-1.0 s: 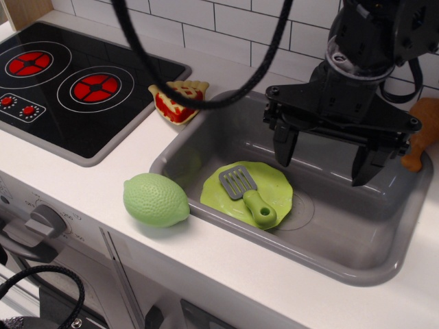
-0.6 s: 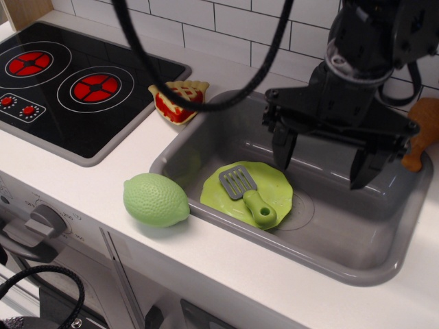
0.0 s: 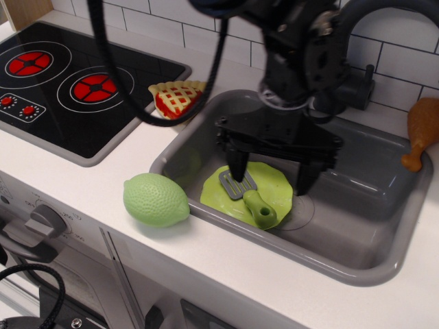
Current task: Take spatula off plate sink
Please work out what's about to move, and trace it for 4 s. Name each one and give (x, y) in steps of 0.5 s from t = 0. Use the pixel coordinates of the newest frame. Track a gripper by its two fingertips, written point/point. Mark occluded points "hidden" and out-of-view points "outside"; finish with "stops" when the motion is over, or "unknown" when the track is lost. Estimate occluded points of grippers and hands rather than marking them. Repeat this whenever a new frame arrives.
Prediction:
spatula with green handle and gray blade: (250, 196) (250, 196) (250, 196) (255, 192) (263, 186) (293, 198) (322, 210) (340, 225) (340, 230)
black robot gripper: (237, 181)/(300, 195) (232, 198)/(293, 206) (234, 219)/(293, 216) (243, 218)/(290, 214) (256, 215)/(285, 210) (276, 221)/(307, 226) (297, 227)/(328, 242) (312, 233)/(355, 248) (309, 225)/(372, 239)

